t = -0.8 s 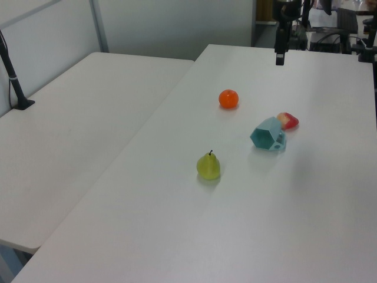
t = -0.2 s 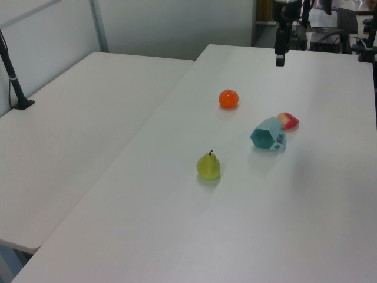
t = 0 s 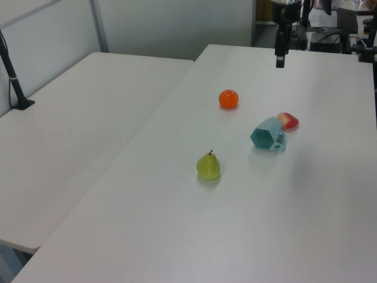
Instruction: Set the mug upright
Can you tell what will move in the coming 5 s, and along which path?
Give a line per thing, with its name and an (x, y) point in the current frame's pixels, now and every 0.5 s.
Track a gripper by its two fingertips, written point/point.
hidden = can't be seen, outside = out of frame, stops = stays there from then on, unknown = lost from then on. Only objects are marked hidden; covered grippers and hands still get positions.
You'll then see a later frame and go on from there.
teal hexagonal mug: (268, 134) (268, 134) (268, 134) (268, 135) (269, 135) (270, 127) (261, 118) (244, 127) (240, 137) (244, 136) (244, 136)
gripper: (286, 54)/(281, 67) (284, 68)/(278, 88) (277, 96)/(271, 120) (275, 115)/(268, 139) (276, 117)/(273, 134) (274, 116)/(273, 119) (270, 109)/(270, 111) (245, 123)/(244, 125) (240, 130)/(241, 131) (240, 124)/(241, 132) (241, 103)/(242, 120)

